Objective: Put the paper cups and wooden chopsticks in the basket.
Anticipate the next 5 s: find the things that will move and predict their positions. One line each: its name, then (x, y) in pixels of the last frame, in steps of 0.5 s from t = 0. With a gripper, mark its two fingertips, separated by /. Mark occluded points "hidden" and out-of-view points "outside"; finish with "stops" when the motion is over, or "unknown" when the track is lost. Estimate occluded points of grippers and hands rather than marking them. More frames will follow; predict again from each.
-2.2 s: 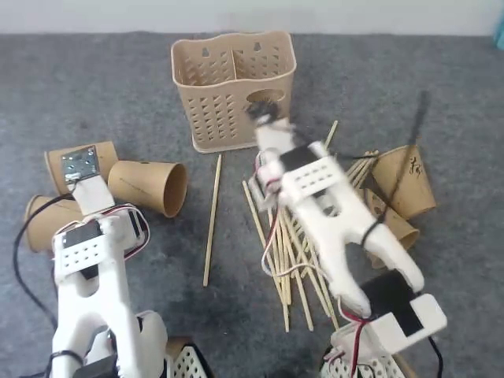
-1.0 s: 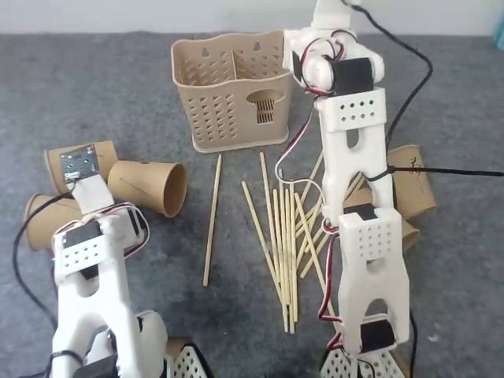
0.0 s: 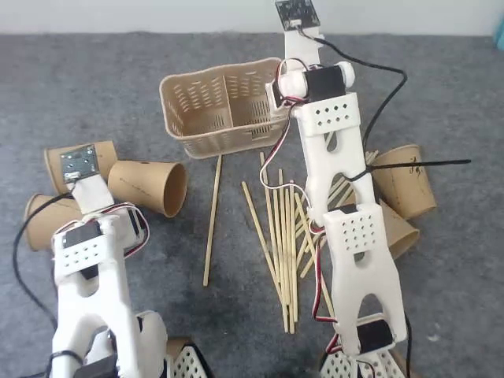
beige plastic basket: (226, 109) (233, 128) (244, 128) (252, 128) (250, 113) (249, 111) (251, 110) (256, 109) (260, 108) (263, 107) (263, 105)
wooden chopstick: (213, 220) (213, 224) (216, 233) stops
right gripper: (283, 102)/(291, 101) (293, 123)/(300, 121) (304, 128)/(311, 126) (312, 129)/(319, 128) (307, 110)/(314, 109) (305, 107)/(314, 107) (297, 111)/(307, 109) (285, 120)/(297, 115) (273, 129)/(286, 121) (266, 153)/(281, 143) (263, 187)/(279, 176)

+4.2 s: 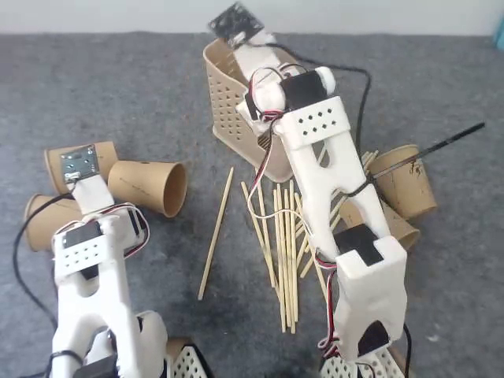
wooden chopstick: (265, 247) (265, 247) (265, 247) (265, 247) (265, 247) (257, 263) (254, 269) stops
wooden chopstick: (264, 222) (265, 222) (266, 223) (267, 223) (267, 223) (264, 241) (263, 249) stops
right gripper: (268, 132)/(282, 123) (265, 166)/(280, 156) (262, 200)/(278, 189) (262, 222)/(279, 211) (266, 225)/(282, 214) (255, 248)/(272, 237) (262, 246)/(279, 235) (281, 212)/(301, 202) (318, 160)/(343, 157) (319, 137)/(344, 134) (310, 121)/(332, 116)

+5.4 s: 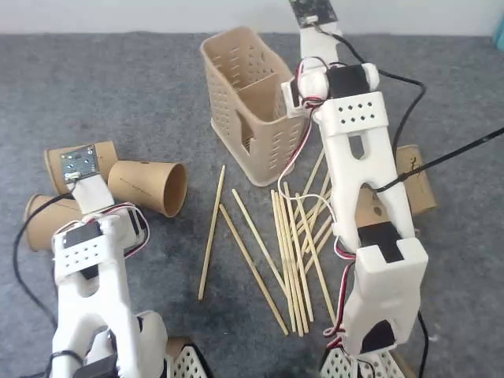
beige plastic basket: (255, 106) (255, 107) (255, 108) (254, 109) (252, 118) (249, 132) (253, 131) (256, 129) (256, 133) (259, 138) (259, 138)
wooden chopstick: (212, 232) (212, 232) (212, 232) (212, 232) (205, 241) (194, 254) stops
right gripper: (302, 109)/(323, 102) (298, 110)/(318, 108) (293, 111)/(313, 113) (286, 114)/(305, 118) (291, 116)/(305, 117) (309, 109)/(317, 109) (312, 102)/(320, 102) (312, 96)/(320, 97) (309, 100)/(321, 102) (329, 108)/(350, 111) (361, 139)/(384, 143)

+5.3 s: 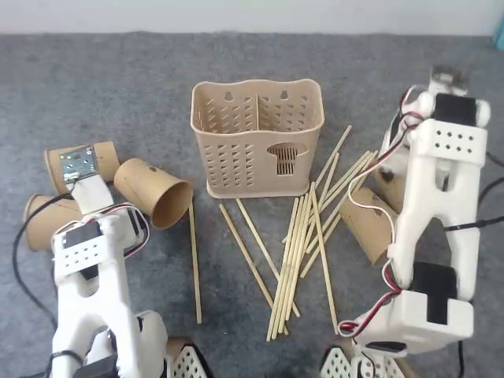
brown paper cup: (371, 226) (365, 240) (360, 247) (360, 250) (360, 250) (360, 250) (360, 250) (359, 251) (359, 251) (362, 251) (356, 245)
left gripper: (110, 214)/(123, 211) (118, 211)/(131, 209) (170, 183)/(184, 183) (209, 178)/(235, 183) (207, 170)/(235, 173) (209, 166)/(237, 169) (209, 164)/(238, 169) (214, 174)/(244, 181) (220, 184)/(251, 195) stops
right gripper: (386, 180)/(405, 186) (391, 225)/(409, 230) (391, 246)/(409, 250) (396, 258)/(414, 263) (396, 258)/(414, 263) (396, 258)/(414, 263) (396, 258)/(414, 263) (385, 267)/(404, 262) (373, 277)/(391, 260) (370, 278)/(385, 261) (370, 264)/(378, 258)

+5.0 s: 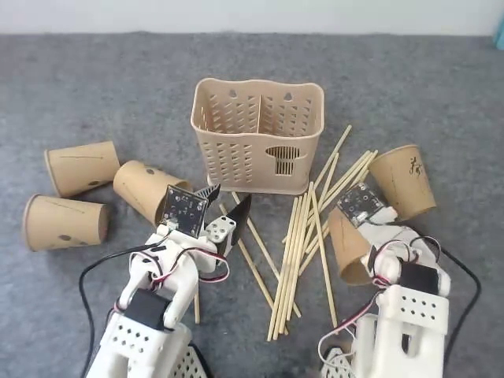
brown paper cup: (356, 245) (361, 243) (373, 206) (341, 133) (298, 103) (302, 101) (296, 110) (289, 116) stops
brown paper cup: (403, 181) (403, 181) (403, 181) (403, 181) (403, 181) (403, 181) (403, 181) (403, 181) (403, 182) (407, 190) (417, 205)
left gripper: (220, 183)/(251, 195) (220, 183)/(251, 195) (221, 187)/(251, 198) (209, 178)/(240, 187) (207, 177)/(238, 186) (207, 178)/(238, 188) (207, 178)/(238, 188) (207, 178)/(234, 186) (208, 179)/(225, 184) (209, 180)/(219, 183) (207, 183)/(216, 185)
right gripper: (370, 264)/(378, 258) (378, 249)/(386, 244) (395, 206)/(403, 205) (373, 130)/(382, 128) (329, 105)/(338, 103) (331, 102)/(339, 101) (373, 117)/(390, 117) (400, 129)/(423, 131) (392, 141)/(414, 143) (394, 163)/(414, 164) (413, 180)/(428, 183)

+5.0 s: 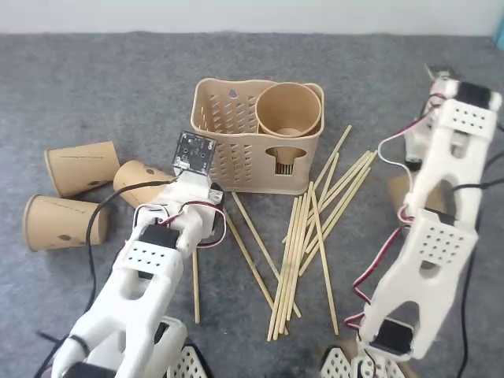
brown paper cup: (417, 205) (430, 235) (436, 256) (437, 258) (437, 257) (436, 255) (432, 247) (402, 144) (313, 73) (294, 91) (287, 109)
right gripper: (413, 180)/(428, 183) (433, 213)/(449, 217) (460, 239)/(474, 244) (459, 250)/(470, 254) (459, 249)/(470, 252) (460, 248)/(469, 251) (458, 239)/(466, 243) (431, 146)/(439, 149) (349, 80)/(358, 80) (323, 92)/(333, 91) (317, 101)/(329, 100)

